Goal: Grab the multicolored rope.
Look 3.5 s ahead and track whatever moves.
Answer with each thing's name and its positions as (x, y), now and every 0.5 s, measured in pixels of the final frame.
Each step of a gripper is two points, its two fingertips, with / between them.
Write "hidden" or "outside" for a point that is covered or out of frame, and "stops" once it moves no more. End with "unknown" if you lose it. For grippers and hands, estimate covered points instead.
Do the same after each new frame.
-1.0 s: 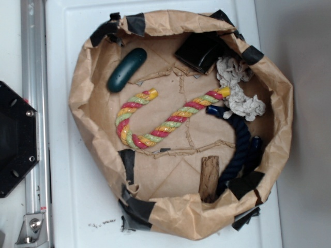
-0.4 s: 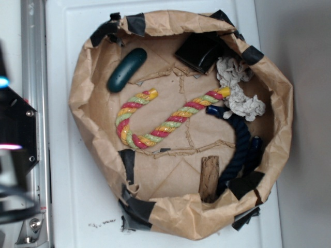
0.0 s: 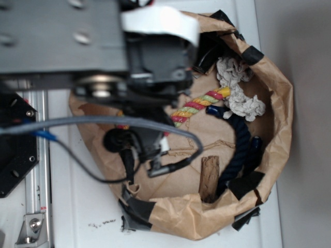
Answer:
multicolored rope: (167, 118) (167, 118) (167, 118) (167, 118) (169, 118) (172, 117) (161, 116) (141, 87)
robot's right gripper: (133, 81)/(149, 145) (151, 102)/(163, 150) (163, 115)/(170, 159) (164, 118)/(167, 163) (173, 129)/(169, 173) (177, 141)/(175, 168) (156, 133)/(158, 154) (137, 94)/(147, 118)

